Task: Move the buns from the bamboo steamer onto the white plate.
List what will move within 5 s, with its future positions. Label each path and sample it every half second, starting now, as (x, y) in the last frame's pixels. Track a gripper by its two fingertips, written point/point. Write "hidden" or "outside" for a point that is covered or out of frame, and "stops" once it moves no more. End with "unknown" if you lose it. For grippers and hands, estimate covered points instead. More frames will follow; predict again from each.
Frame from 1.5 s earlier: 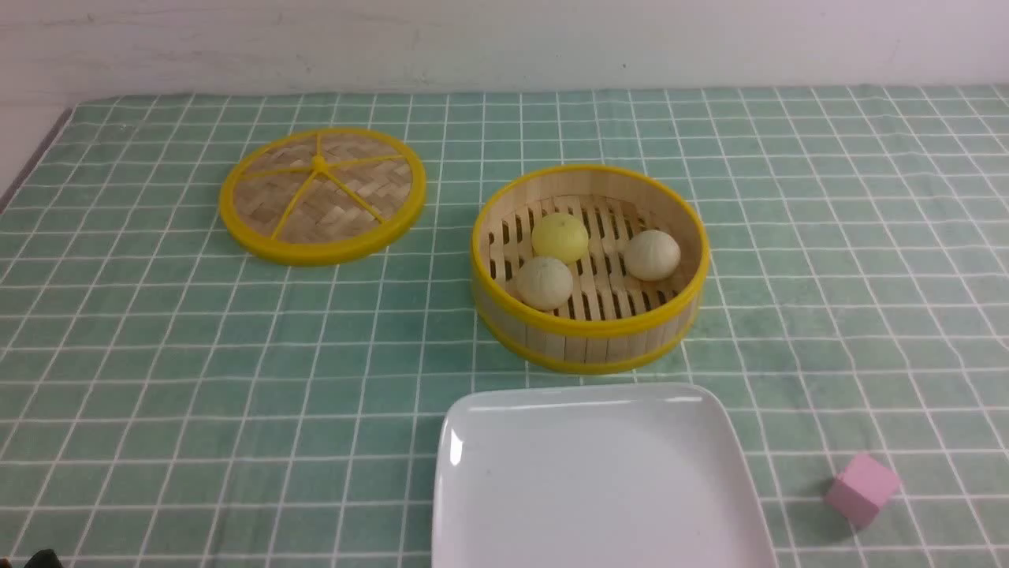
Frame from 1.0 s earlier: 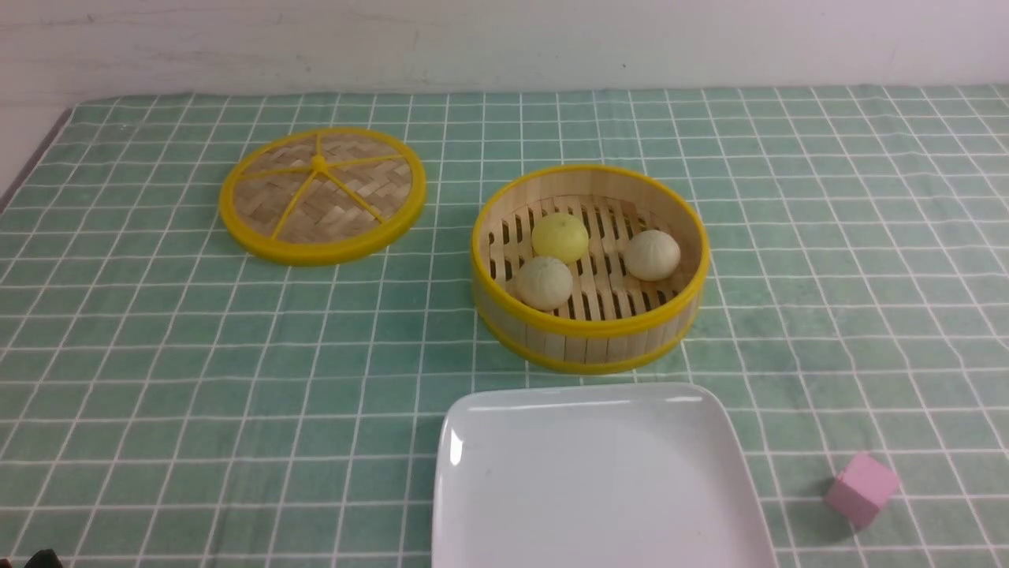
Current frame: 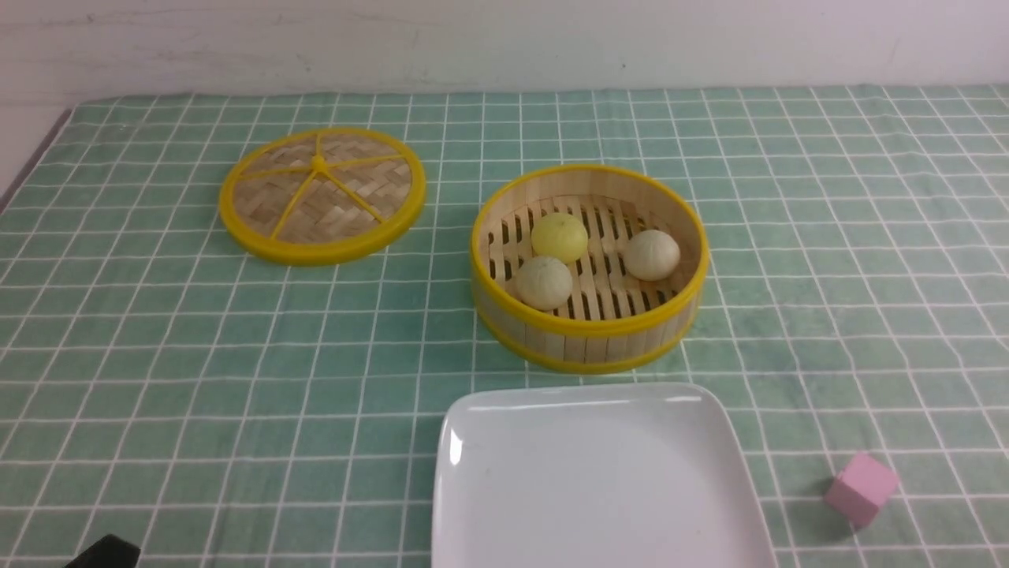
white bun: (653, 254) (653, 254) (653, 254) (653, 254) (653, 254) (651, 254) (700, 278) (661, 470) (660, 493) stops
robot's left gripper: outside/(115, 553) (120, 559)/(123, 532) (134, 551)/(134, 551) outside outside outside outside outside (197, 557)/(212, 549) (290, 408)/(290, 408) (516, 272)/(554, 267)
robot's right gripper: outside outside outside (827, 455)/(828, 455) (682, 275)/(710, 265) (633, 254)/(655, 246) (701, 201)/(705, 200) (651, 466)/(662, 461) (679, 387)/(735, 352) outside outside

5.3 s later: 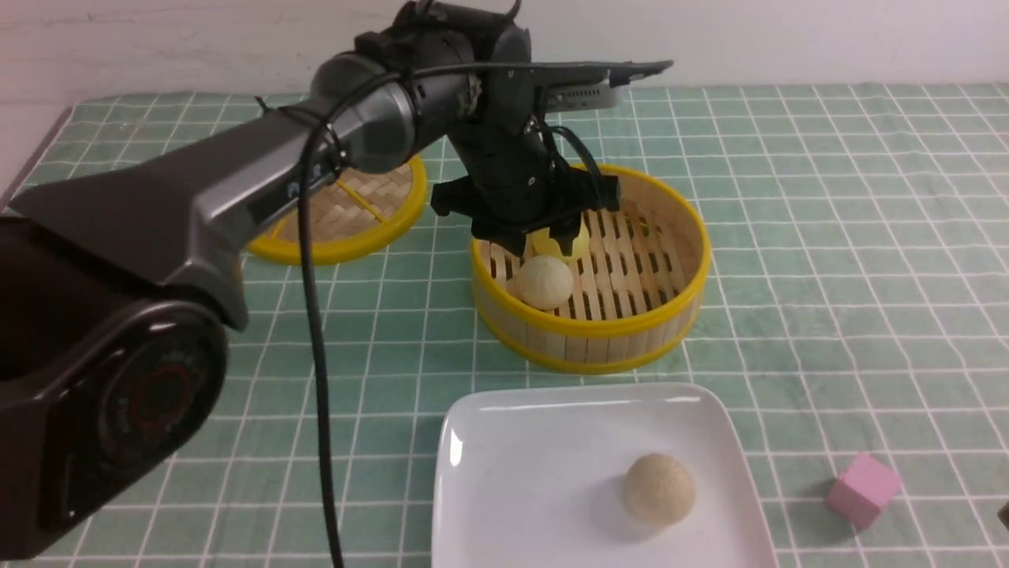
white bun: (544, 282) (525, 212) (485, 253) (494, 427) (530, 520) stops
yellow bun: (560, 238) (560, 238) (560, 238) (560, 238) (560, 238) hidden (559, 239) (558, 245) (560, 312) (563, 395) (563, 442)
robot's left gripper: (530, 247)/(574, 247) (542, 278)/(546, 278) (459, 112)/(464, 112) (527, 488)/(532, 489) (512, 427)/(563, 434) (544, 224)/(589, 226) (561, 218)/(574, 215) (548, 240)/(585, 235) (523, 137)/(526, 137) (556, 382)/(560, 382) (555, 424)/(593, 429)
robot's right gripper: outside outside outside outside outside outside outside (1007, 524)/outside (1007, 524)/outside (1004, 521)/outside outside

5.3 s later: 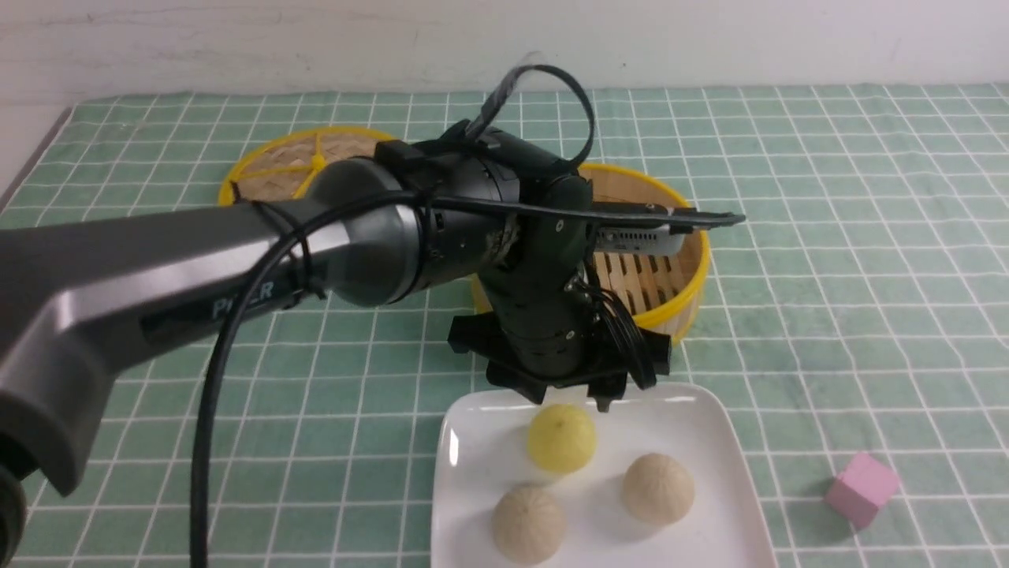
robot's left gripper: (549, 393)/(608, 401) (551, 392)/(605, 399) (556, 391)/(594, 396) (571, 393)/(574, 394) (560, 384)/(560, 384) (493, 266)/(493, 266) (214, 232)/(217, 232) (275, 348)/(277, 349) (295, 427)/(299, 429) (84, 486)/(91, 486) outside/(45, 566)

